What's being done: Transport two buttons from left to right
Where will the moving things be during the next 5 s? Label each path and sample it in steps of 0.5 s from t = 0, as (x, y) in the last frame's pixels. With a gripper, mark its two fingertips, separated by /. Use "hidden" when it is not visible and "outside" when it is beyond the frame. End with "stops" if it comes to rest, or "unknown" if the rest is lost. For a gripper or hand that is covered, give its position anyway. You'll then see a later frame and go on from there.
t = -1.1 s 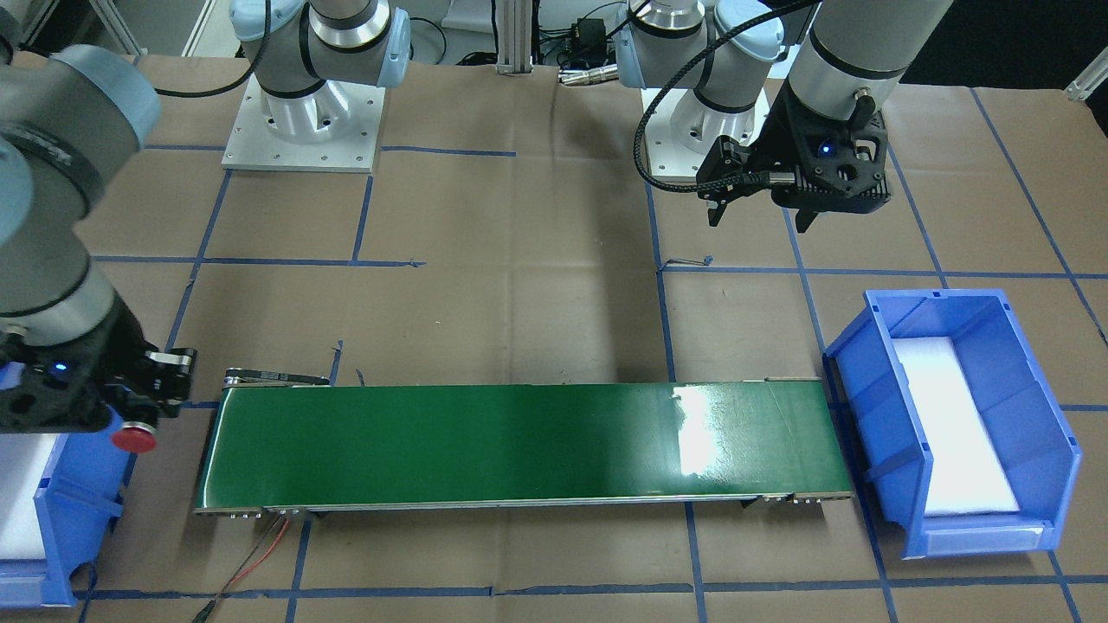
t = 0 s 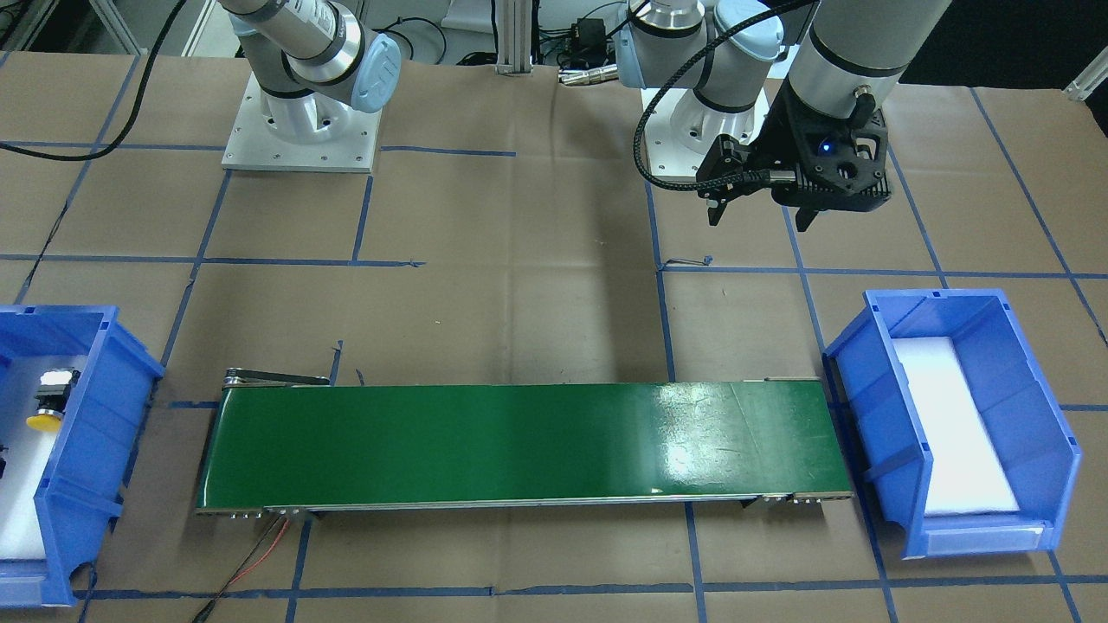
robot's right gripper: outside (28, 482)/outside (30, 483)/outside (25, 482)/outside outside (29, 371)/outside (250, 288)/(154, 290) (328, 258)/(241, 257) (328, 249)/(240, 247) (325, 235)/(236, 233) (326, 235)/(237, 233)

